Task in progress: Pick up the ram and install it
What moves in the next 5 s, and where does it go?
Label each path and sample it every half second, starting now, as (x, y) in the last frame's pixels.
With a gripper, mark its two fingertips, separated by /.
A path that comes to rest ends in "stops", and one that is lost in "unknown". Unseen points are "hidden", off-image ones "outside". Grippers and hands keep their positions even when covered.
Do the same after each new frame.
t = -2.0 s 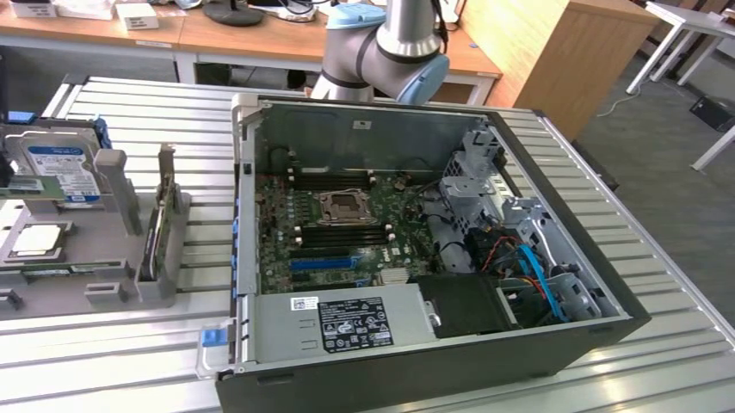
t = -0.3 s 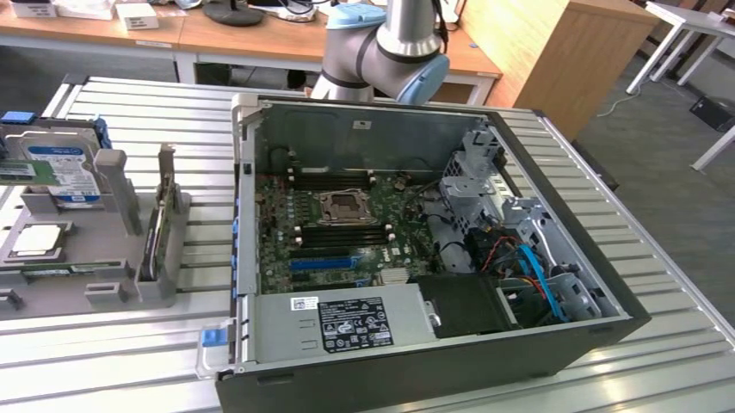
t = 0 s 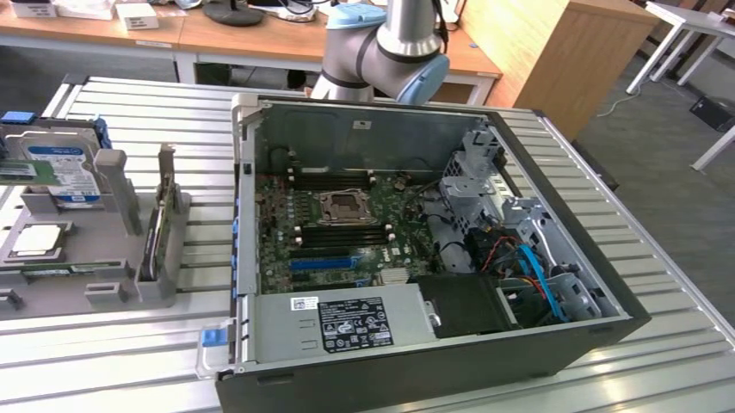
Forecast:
green RAM stick: (9, 172) (12, 172) (17, 172) (23, 172) (31, 172) (40, 172) (55, 172) (72, 172) (92, 172) (109, 172) (125, 172)
black robot gripper: outside (7, 172)/(10, 166) (16, 172)/(19, 166) (30, 172)/(33, 166) (46, 172)/(50, 166) (62, 172)/(66, 166) (81, 172)/(84, 166) (100, 172)/(103, 166) (121, 172)/(123, 166) (137, 172)/(139, 167) (152, 173)/(154, 167)

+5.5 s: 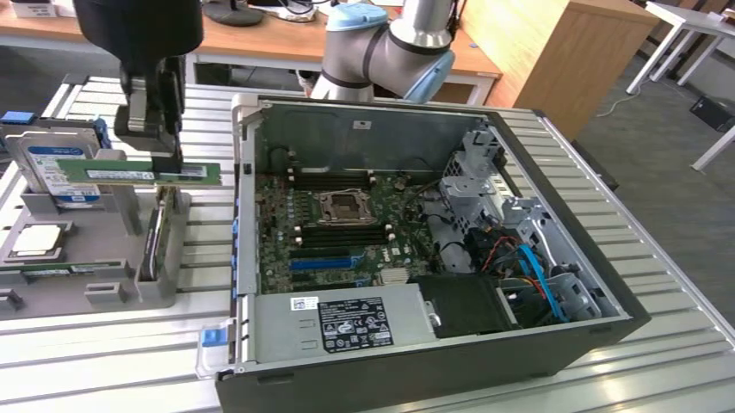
green RAM stick: (140, 172) (160, 173) (180, 173) (202, 173) (226, 173) (246, 173) (265, 173) (282, 173) (299, 174) (315, 174) (331, 174)
black robot gripper: (167, 173)/(169, 168) (186, 173)/(188, 168) (206, 173)/(208, 168) (228, 173)/(230, 168) (251, 173)/(253, 168) (271, 174)/(272, 168) (290, 174)/(291, 168) (307, 174)/(308, 169) (324, 174)/(324, 169) (340, 174)/(341, 169) (357, 174)/(357, 169)

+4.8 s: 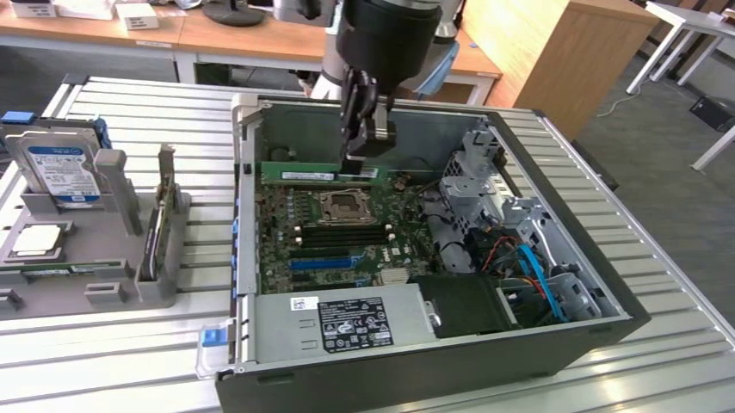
green RAM stick: (325, 174) (339, 174) (354, 174) (366, 174) (376, 174) (379, 173) (382, 172) (381, 168) (378, 162) (376, 156) (374, 150)
black robot gripper: (350, 174)/(350, 169) (366, 174)/(366, 169) (380, 174)/(380, 169) (392, 175)/(392, 169) (401, 175)/(401, 169) (404, 174)/(404, 168) (407, 172)/(406, 167) (406, 168)/(404, 162) (403, 162)/(402, 156) (400, 156)/(399, 150) (398, 150)/(397, 145)

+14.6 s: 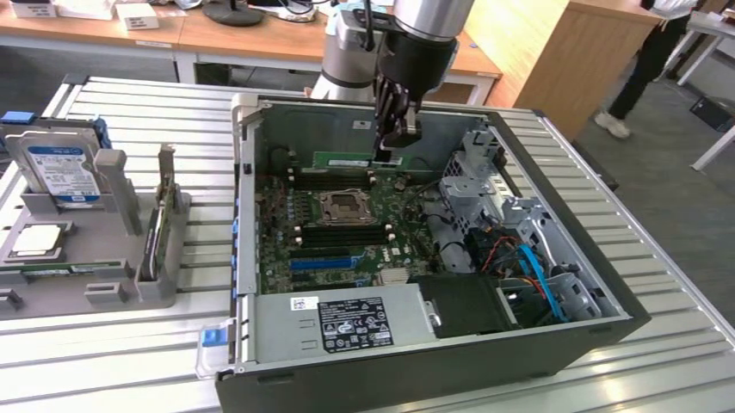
green RAM stick: (361, 162) (359, 164) (359, 166) (359, 166) (360, 167) (360, 168) (360, 168) (360, 169) (359, 174) (358, 179) (358, 181)
black robot gripper: (382, 162)/(381, 157) (381, 166)/(380, 160) (381, 167)/(380, 161) (381, 168)/(380, 162) (381, 168)/(380, 162) (381, 169)/(380, 163) (381, 169)/(380, 164) (381, 170)/(380, 165) (380, 174)/(379, 169) (379, 179)/(378, 174) (378, 181)/(377, 177)

